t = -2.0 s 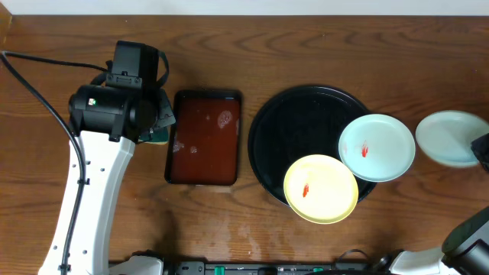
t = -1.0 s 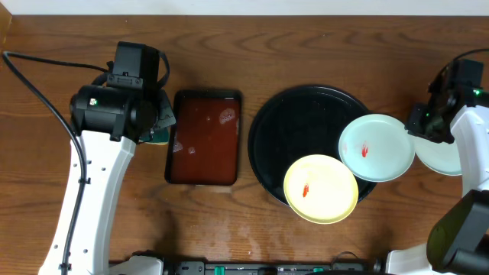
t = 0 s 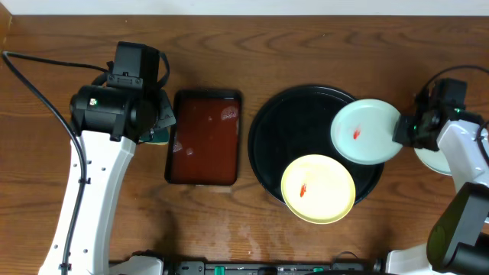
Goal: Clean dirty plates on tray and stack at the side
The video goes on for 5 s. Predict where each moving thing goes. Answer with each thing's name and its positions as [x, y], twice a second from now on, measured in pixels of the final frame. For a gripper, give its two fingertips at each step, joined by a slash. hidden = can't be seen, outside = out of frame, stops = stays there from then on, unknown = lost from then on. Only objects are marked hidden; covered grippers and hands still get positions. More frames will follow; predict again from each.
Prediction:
light green plate: [368, 131] [337, 111] [313, 118] [309, 116] [307, 119] stops
green and yellow sponge: [155, 122] [160, 118] [206, 102] [263, 93] [288, 96] [290, 99] [292, 102] [292, 108] [292, 113] [292, 115] [297, 115]
robot's left gripper: [148, 117]/[150, 116] [153, 111]/[155, 110] [200, 92]/[202, 92] [270, 89]/[272, 89] [290, 88]/[291, 89] [291, 95]/[292, 95] [290, 97]/[292, 97] [287, 105]/[288, 105] [288, 112]/[290, 112] [291, 111]/[292, 112] [293, 113]/[294, 113]
robot's right gripper: [403, 134]/[403, 134] [368, 120]/[368, 120] [341, 121]/[341, 121] [340, 123]/[340, 123] [332, 125]/[339, 126] [339, 121]/[341, 122] stops

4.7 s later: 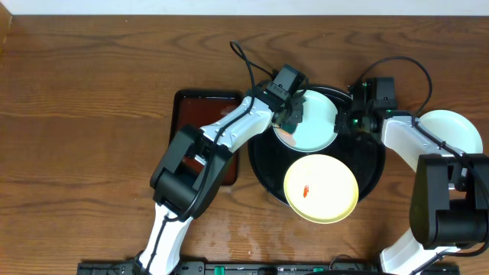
light green plate: [306, 121] [306, 121] [306, 121] [306, 121] [306, 121] [306, 120] [310, 112] [304, 97] [263, 97] [218, 94] [212, 90]
green and yellow sponge: [293, 115] [299, 116] [316, 119] [263, 100] [219, 107] [196, 122] [195, 122] [187, 118] [167, 120] [150, 134] [148, 134]
robot's left gripper: [291, 112]/[293, 112] [294, 113]/[296, 113] [318, 119]/[319, 118] [278, 82]/[279, 81] [200, 112]/[202, 112] [194, 117]/[196, 117] [194, 117]/[196, 117] [184, 112]/[185, 111] [163, 117]/[165, 117] [139, 129]/[141, 128] [137, 129]/[139, 128]
robot's right gripper: [338, 121]/[338, 121] [338, 121]/[338, 121] [338, 121]/[338, 121] [336, 122]/[340, 122] [336, 122]/[339, 122] [337, 122]/[337, 122] [343, 107]/[343, 107] [351, 90]/[351, 90] [292, 86]/[292, 86] [243, 83]/[243, 83] [230, 84]/[230, 84]

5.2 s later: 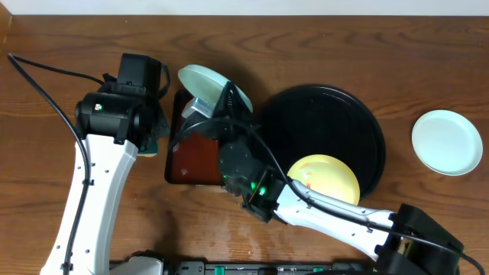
light green plate: [215, 92] [291, 95] [366, 99] [420, 112] [443, 136] [448, 141] stops
yellow plate: [322, 189] [322, 189] [322, 189] [322, 189] [322, 189] [322, 189] [322, 189] [322, 189] [322, 189] [311, 168] [310, 155]
robot's right gripper: [233, 86]/[233, 86] [261, 88]/[261, 88] [349, 87]/[349, 87] [487, 139]/[487, 139] outside [439, 137]/[449, 151] [355, 161]/[368, 167] [346, 166]/[359, 167] [346, 173]/[357, 173] [344, 170]/[344, 170] [347, 129]/[348, 129]

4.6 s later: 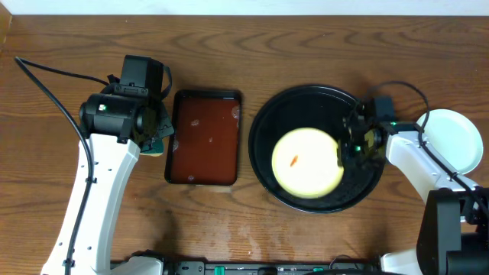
yellow plate: [308, 163] [311, 153] [313, 144] [315, 137] [313, 138] [312, 139] [312, 138] [313, 137] [308, 138] stops
green and yellow sponge: [152, 134] [153, 133] [153, 132] [154, 131] [154, 131] [154, 131] [154, 131] [169, 123] [219, 111] [282, 112] [296, 125]
robot's left gripper: [143, 129]/[145, 128] [144, 127]/[146, 127] [144, 126]/[146, 125] [144, 126]/[146, 125] [144, 126]/[146, 125] [144, 126]/[146, 125] [144, 126]/[147, 125] [161, 115]/[163, 115] [221, 107]/[223, 107] [283, 109]/[285, 110] [295, 119]/[296, 120]
robot's right gripper: [340, 158]/[340, 158] [344, 128]/[352, 128] [344, 133]/[353, 133] [342, 135]/[348, 135] [343, 141]/[346, 141] [343, 146]/[346, 147] [345, 141]/[345, 141] [347, 136]/[347, 136] [341, 136]/[341, 136] stops

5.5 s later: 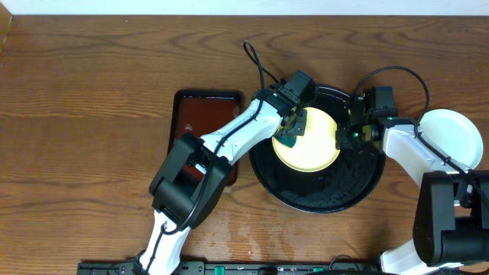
yellow plate: [306, 139] [306, 139] [306, 139] [308, 142] [307, 142] [307, 142] [308, 138] [309, 130] [310, 123] [313, 113] [313, 103]
green and yellow sponge: [292, 128] [295, 131] [299, 134] [316, 154] [274, 91] [217, 115] [194, 125] stops
robot's left gripper: [289, 124]/[291, 125] [292, 129]/[294, 129] [296, 134]/[298, 134] [318, 154]/[319, 154] [269, 87]/[270, 87] [197, 112]/[199, 111] [190, 117]/[192, 117] [190, 117]/[191, 117] [188, 123]/[190, 123] stops
robot's right gripper: [339, 138]/[339, 138] [339, 138]/[339, 138] [339, 138]/[339, 138] [340, 138]/[340, 138] [339, 138]/[339, 138] [339, 138]/[339, 138] [337, 138]/[340, 138] [337, 139]/[337, 139] [347, 111]/[347, 111] [358, 95]/[358, 95] [347, 94]/[347, 94]

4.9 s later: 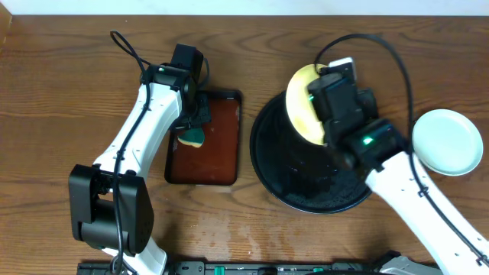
yellow plate: [316, 105] [301, 99] [293, 103] [302, 102] [413, 87] [425, 106] [438, 126] [449, 141] stops
robot's left gripper: [191, 122]/[192, 122] [191, 121]/[193, 120] [191, 120]/[193, 120] [193, 122]/[194, 122] [195, 126]/[197, 125] [196, 124]/[197, 123] [192, 123]/[202, 121] [183, 105]/[209, 101] [181, 100]/[208, 96] stops
robot's right gripper: [352, 94]/[352, 94] [326, 100]/[326, 100] [313, 102]/[313, 102] [339, 95]/[339, 95] [452, 104]/[452, 104] outside [475, 140]/outside [437, 96]/[461, 114] [403, 89]/[434, 104] [403, 89]/[434, 104] [396, 84]/[433, 95]

